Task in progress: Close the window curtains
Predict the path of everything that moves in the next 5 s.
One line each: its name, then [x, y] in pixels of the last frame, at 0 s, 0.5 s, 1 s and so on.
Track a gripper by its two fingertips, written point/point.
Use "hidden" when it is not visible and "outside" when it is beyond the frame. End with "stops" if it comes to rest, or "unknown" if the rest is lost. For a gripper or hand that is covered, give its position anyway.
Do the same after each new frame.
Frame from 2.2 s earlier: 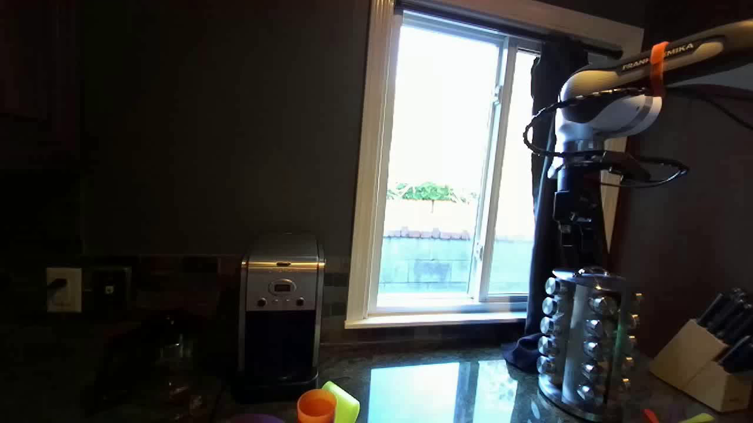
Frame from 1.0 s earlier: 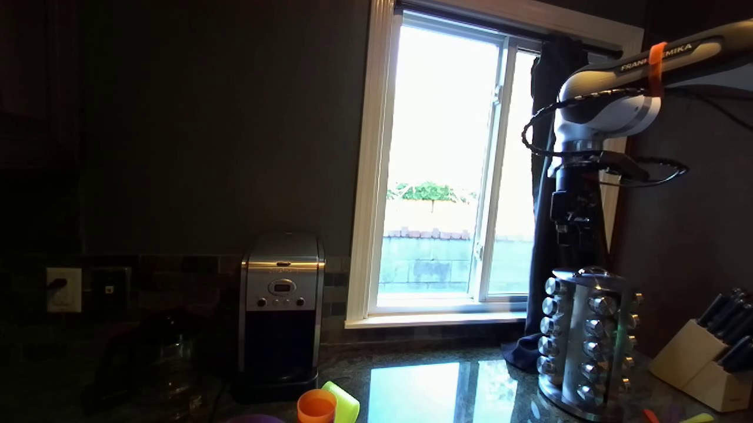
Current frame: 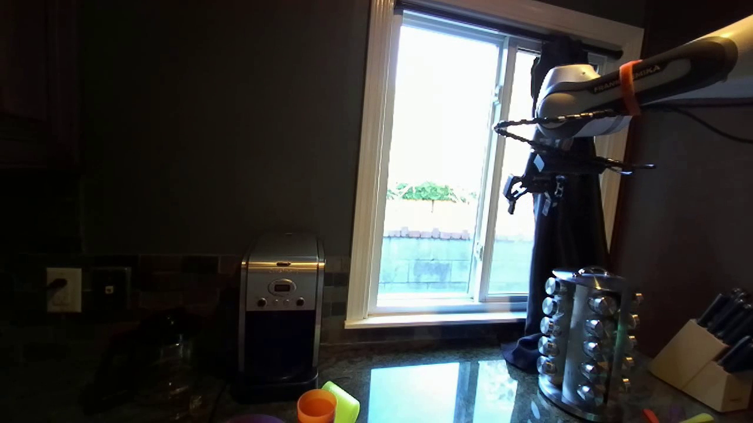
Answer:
robot gripper: [534, 227]/[573, 229] [526, 195]/[564, 199] [519, 166]/[555, 171] [518, 152]/[554, 158] [523, 141]/[558, 147] [529, 137]/[562, 143] [529, 138]/[562, 144] [530, 139]/[562, 145] [536, 140]/[563, 145] [544, 141]/[559, 145] [548, 142]/[554, 144]

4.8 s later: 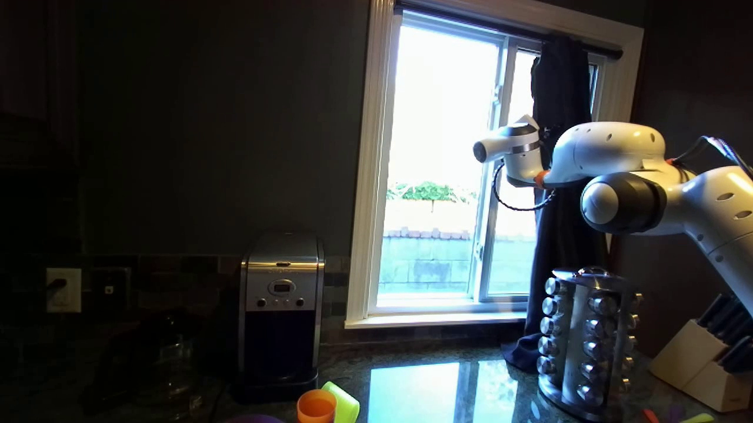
black curtain: [566, 204] [566, 204] [563, 204] [553, 204] [543, 203] [537, 201] [526, 198] [517, 195] [513, 195] [503, 195] [483, 199]
robot gripper: [548, 142]/[554, 145] [548, 141]/[553, 143] [537, 138]/[541, 140] [514, 134]/[519, 136] [493, 126]/[498, 129] [480, 117]/[484, 119] [464, 98]/[469, 100] [451, 94]/[456, 97] [446, 94]/[450, 97] [429, 91]/[434, 93] [387, 98]/[394, 99]

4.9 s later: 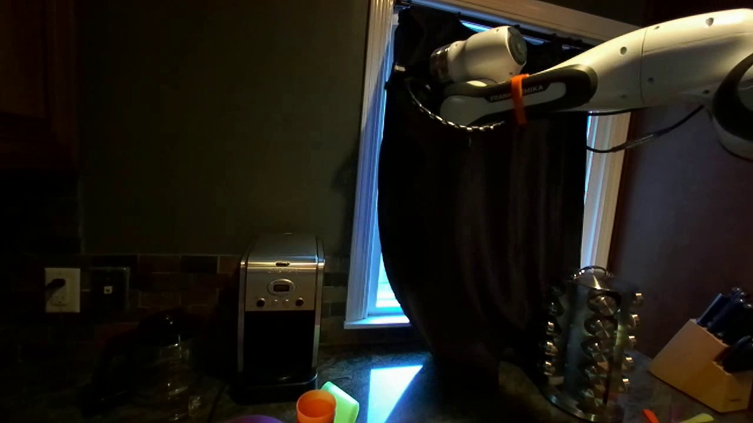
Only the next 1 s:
robot gripper: [398, 89]/[402, 92] [359, 123]/[373, 120] [382, 126]/[409, 130]

